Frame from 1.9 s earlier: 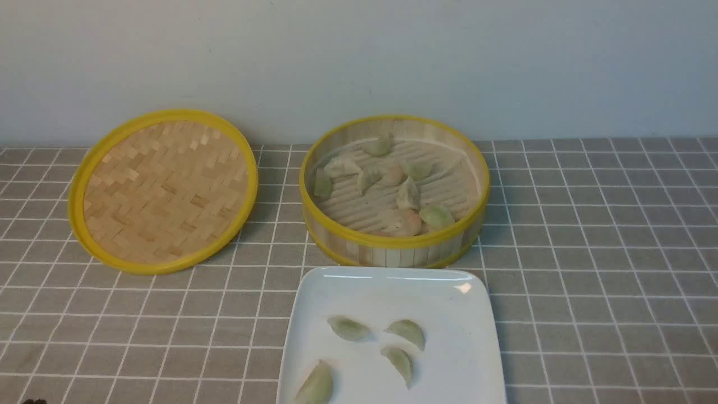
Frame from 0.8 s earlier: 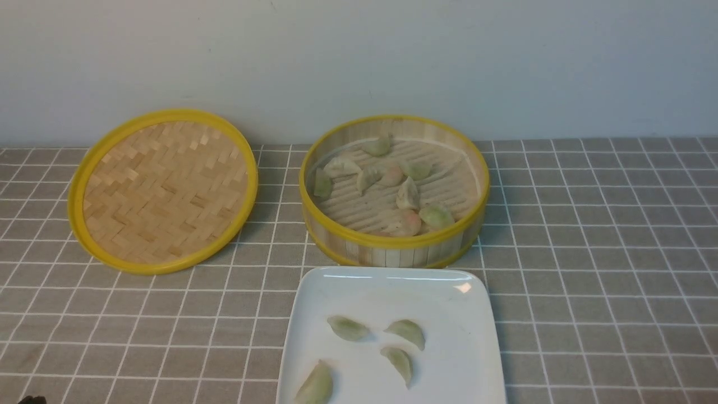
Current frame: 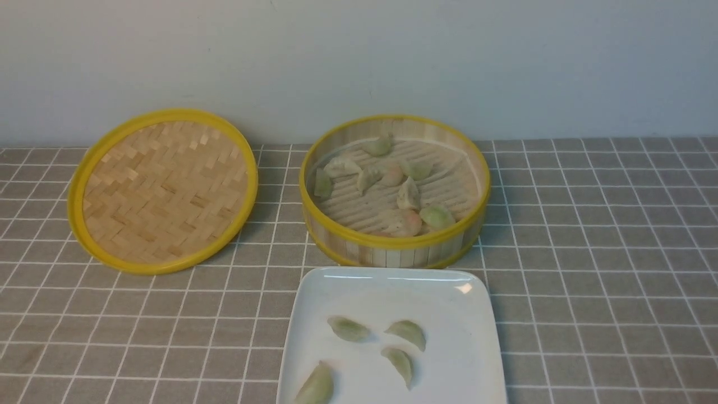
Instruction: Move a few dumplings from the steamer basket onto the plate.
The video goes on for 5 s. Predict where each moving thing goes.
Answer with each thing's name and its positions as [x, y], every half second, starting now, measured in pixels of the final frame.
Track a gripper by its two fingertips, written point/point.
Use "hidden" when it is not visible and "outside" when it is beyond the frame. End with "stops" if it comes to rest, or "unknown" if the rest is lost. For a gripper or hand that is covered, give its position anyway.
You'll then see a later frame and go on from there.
white dumpling: [342, 167] [342, 167] [342, 167] [342, 167] [342, 167] hidden [356, 135] [360, 81] [359, 376] [353, 391] [355, 391]
robot's left gripper: outside [125, 208]/[125, 208] [263, 154]/[263, 154] [340, 128]/[344, 130] [333, 149]/[354, 166] [341, 168]/[353, 179] [350, 111]/[360, 119] [360, 81]/[377, 88] [356, 367]/[370, 379] [355, 361]/[388, 388] [311, 266]/[311, 266]
robot's right gripper: outside outside [705, 238]/[705, 238] [708, 236]/[708, 236] [708, 236]/[709, 236] [705, 235]/[706, 235] [704, 235]/[705, 235] [708, 227]/[708, 227] [709, 228]/[709, 228] [698, 217]/[698, 217] [528, 154]/[528, 154]

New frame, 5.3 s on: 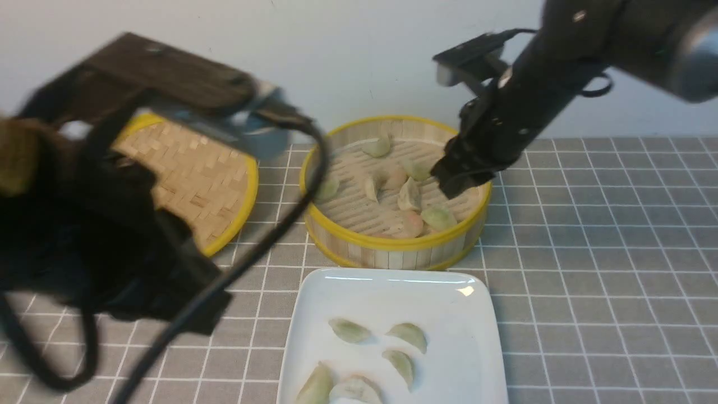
green dumpling: [436, 217] hidden hidden [467, 311] [460, 315] [450, 322] [439, 329] stops
robot's left gripper: [205, 281]/[205, 281] [121, 314]/[121, 314] [121, 326]/[121, 326] [116, 309]/[116, 309] [131, 286]/[131, 286] [135, 273]/[135, 273] [197, 133]/[197, 133] [235, 120]/[235, 120] [86, 75]/[86, 75] [75, 74]/[75, 74] [15, 271]/[15, 271]
robot's right gripper: [446, 190]/[454, 185] [424, 218]/[448, 201] [439, 211]/[455, 202] [439, 206]/[461, 200] [438, 318]/[463, 309] [460, 273]/[483, 262] outside outside stops

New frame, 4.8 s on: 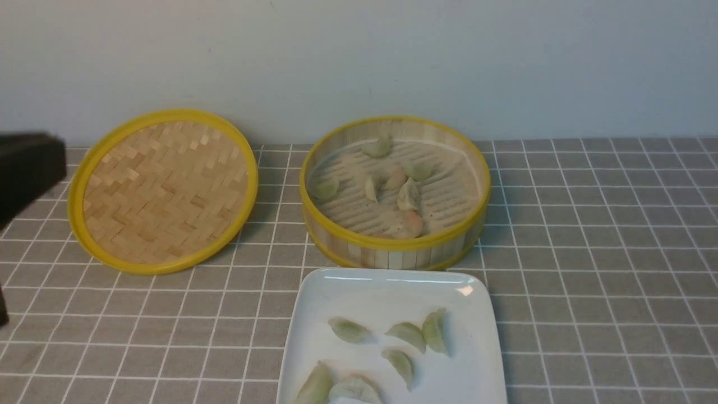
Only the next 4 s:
robot's left gripper: [54, 147]/[54, 147] [29, 393]/[29, 393] outside stops

